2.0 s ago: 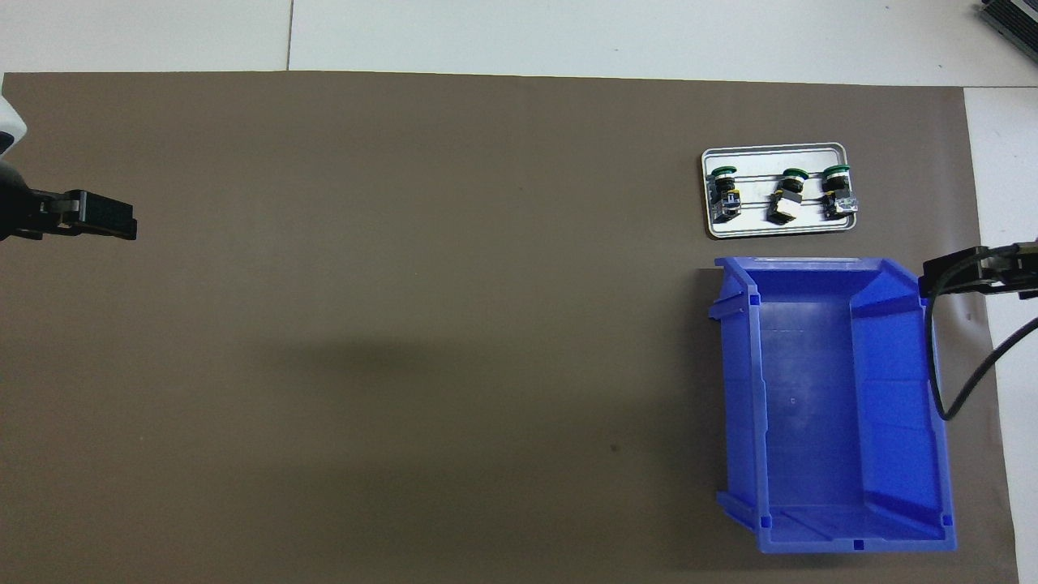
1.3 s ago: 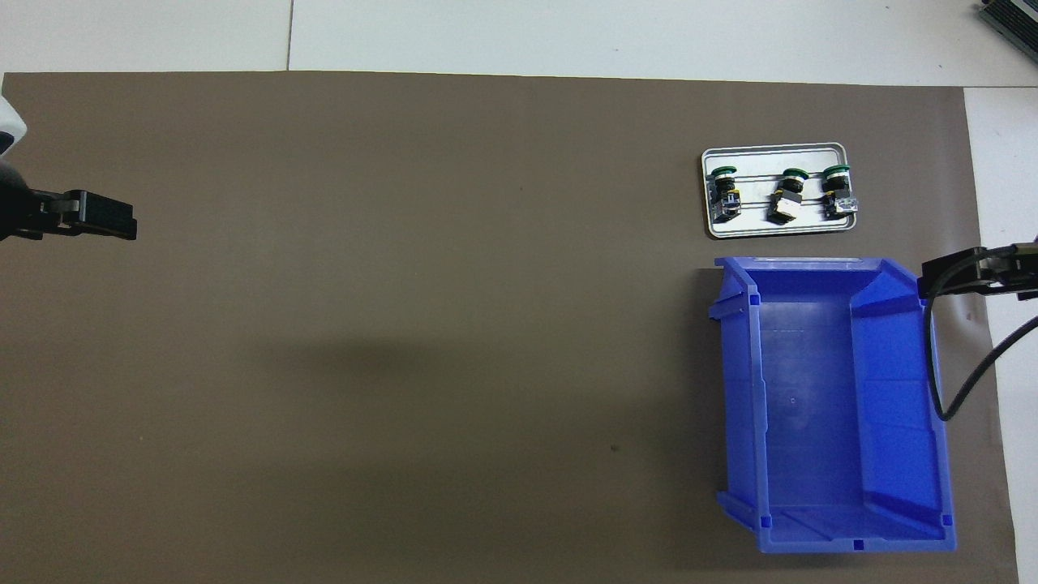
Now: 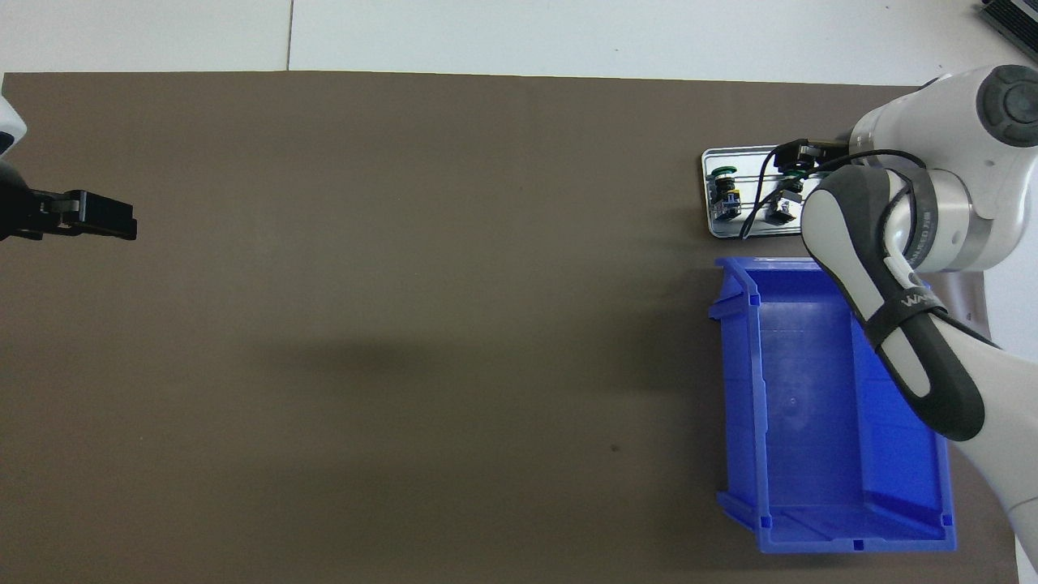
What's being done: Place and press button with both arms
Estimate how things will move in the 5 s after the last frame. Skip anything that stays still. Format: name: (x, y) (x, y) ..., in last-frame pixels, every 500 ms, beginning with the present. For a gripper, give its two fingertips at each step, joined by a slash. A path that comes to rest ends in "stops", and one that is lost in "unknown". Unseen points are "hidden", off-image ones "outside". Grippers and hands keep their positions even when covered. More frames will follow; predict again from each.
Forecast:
green push button: (788, 196) (788, 196) (791, 188) (796, 168) (796, 164) hidden (454, 284) (434, 298) (424, 317) stops
robot's left gripper: (125, 228)/(36, 228) (125, 228)/(36, 228) (125, 228)/(36, 228) (125, 228)/(36, 228) (125, 228)/(36, 228) (149, 230)/(60, 228) (200, 243)/(114, 234) (232, 258)/(153, 239) (251, 262)/(185, 231) (267, 275)/(206, 242) (329, 279)/(278, 238)
robot's right gripper: (836, 184)/(781, 172) (815, 199)/(768, 183) (796, 206)/(773, 197) (804, 177)/(781, 165) (735, 182)/(718, 158) (550, 252)/(542, 223) (463, 291)/(461, 264) (419, 307)/(416, 280) (412, 330)/(409, 305) (414, 356)/(407, 303) (460, 325)/(442, 267)

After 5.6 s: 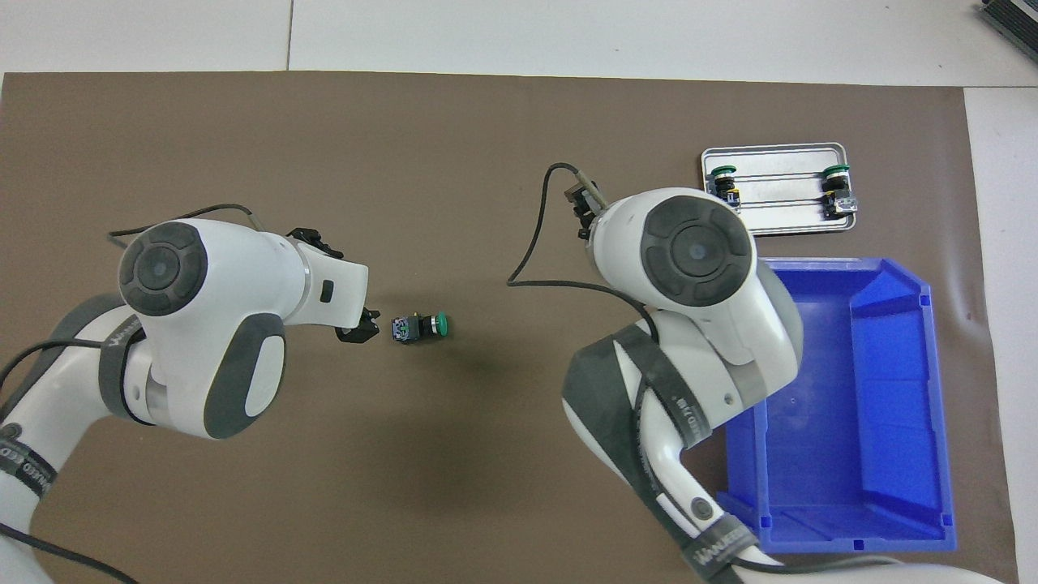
green push button: (422, 328) (422, 328) (422, 328) (422, 328) (423, 326) (423, 325) (415, 316) (400, 295) (387, 278) (376, 264) (356, 255)
robot's left gripper: (398, 329)/(369, 275) (440, 345)/(418, 296) (444, 338)/(427, 299) (442, 333)/(430, 303) (442, 348)/(422, 301) (442, 349)/(422, 302) (436, 332)/(427, 313) (422, 304)/(414, 287) (406, 270)/(404, 267) (388, 248)/(386, 245) (372, 259)/(370, 256)
robot's right gripper: (685, 247)/(644, 191) (852, 226)/(785, 194) (973, 255)/(893, 234) outside/(968, 254) (1036, 276)/(942, 267) (1020, 280)/(927, 272) stops

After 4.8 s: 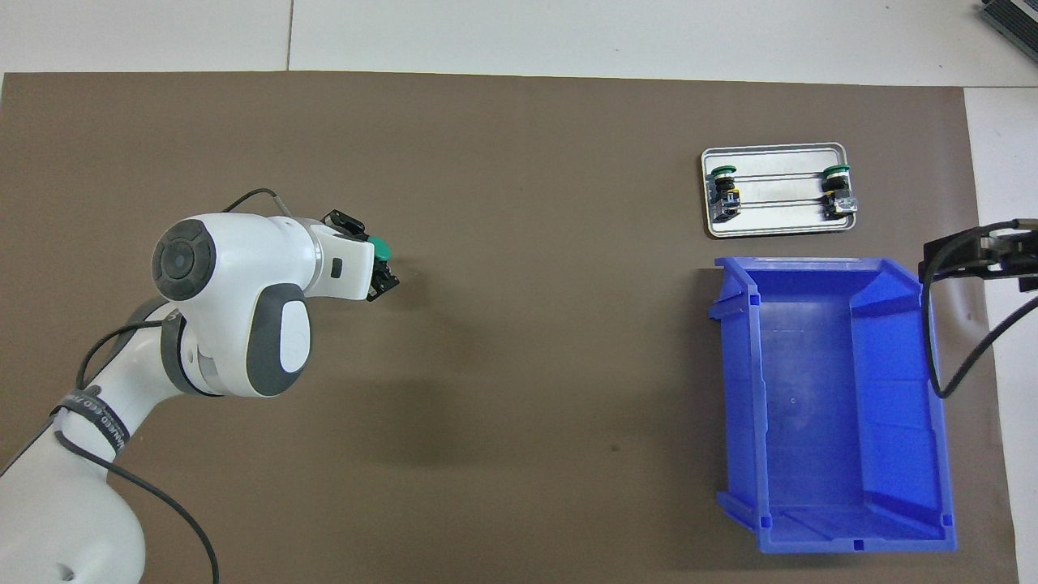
green push button: (370, 256) (342, 254) (328, 287) (342, 336) (364, 366) (393, 368) (396, 376) (391, 384) stops
robot's left gripper: (387, 257)/(385, 254) (356, 255)/(354, 252) (344, 291)/(343, 288) (371, 330)/(370, 326) (396, 358)/(395, 354) (425, 363)/(422, 353) (428, 373)/(425, 361) (426, 380)/(422, 367) (424, 401)/(412, 356) (421, 399)/(409, 353) (408, 388)/(395, 342)

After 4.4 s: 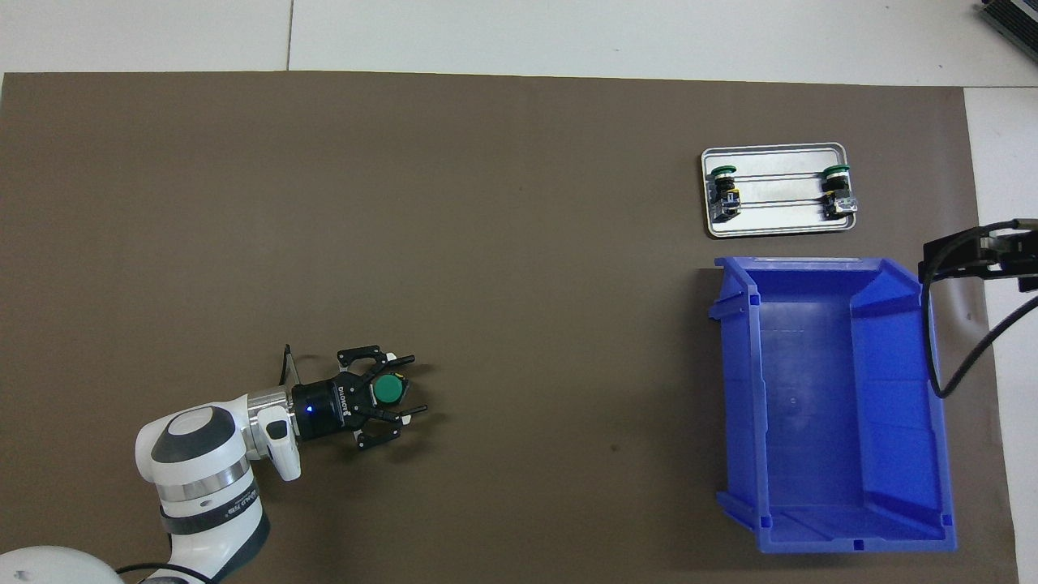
robot's left gripper: (423, 401)/(411, 355) (410, 390)/(396, 344) (379, 346)/(370, 302) (309, 212)/(309, 192) (305, 189)/(284, 183) (386, 283)/(339, 275) (371, 362)/(370, 362) (386, 378)/(385, 378) (386, 379)/(386, 379) (388, 376)/(388, 376) (347, 336)/(347, 336)

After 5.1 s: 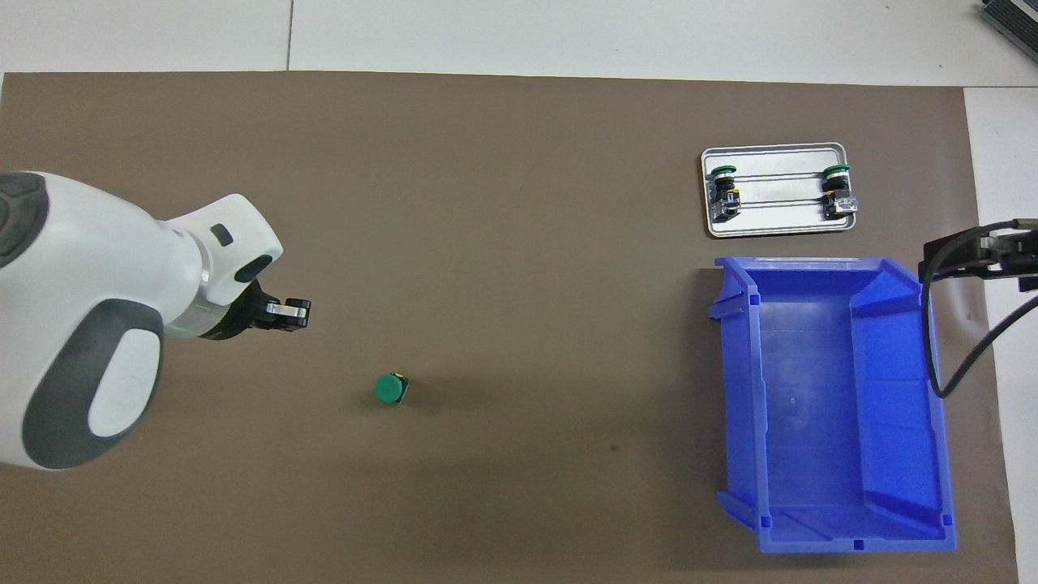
robot's left gripper: (303, 323)/(303, 323) (152, 279)/(128, 277) (178, 240)/(97, 236) (160, 256)/(76, 252) (111, 248)/(17, 242) (118, 276)/(25, 270) (139, 243)/(52, 239) (130, 237)/(48, 240) (132, 239)/(50, 242) (132, 248)/(48, 249) (132, 256)/(47, 255)
robot's right gripper: (1020, 281)/(927, 273) (1020, 281)/(927, 273) (1011, 279)/(919, 274) (795, 282)/(709, 277) (530, 331)/(459, 311) (434, 371)/(375, 343) (410, 386)/(353, 361) (415, 396)/(359, 373) (411, 401)/(370, 385) (408, 388)/(387, 380) (518, 297)/(493, 291)

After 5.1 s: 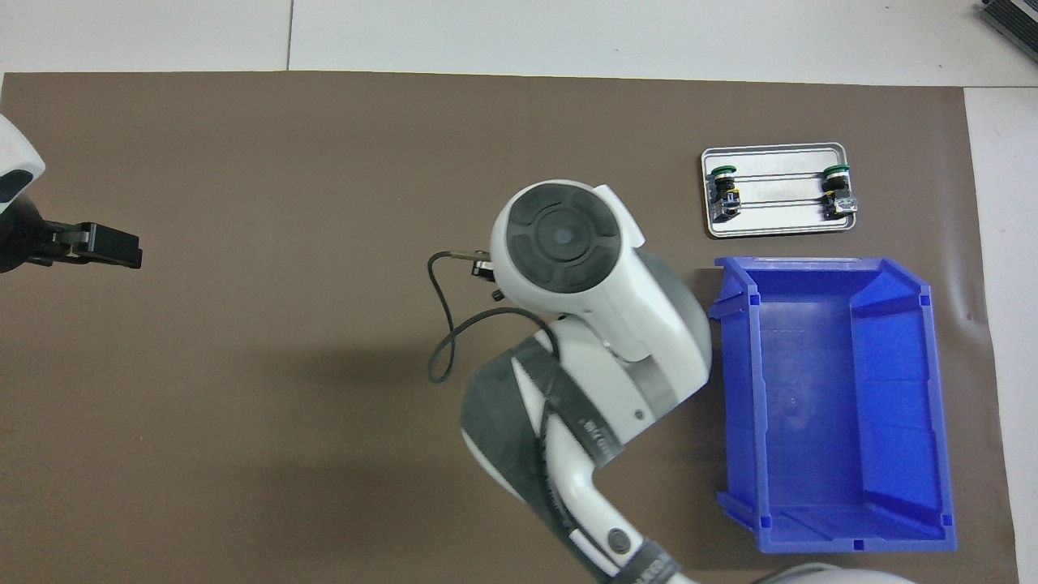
green push button: hidden hidden (837, 296) (820, 327) (809, 344) stops
robot's right gripper: (571, 275)/(545, 270) (807, 255)/(781, 254) (834, 322)/(811, 323) (811, 345)/(790, 346) (819, 349)/(788, 350) (848, 324)/(790, 324) (894, 281)/(824, 275) (1001, 285)/(921, 269) outside/(974, 263) (1010, 283)/(920, 276) (1005, 290)/(913, 290)

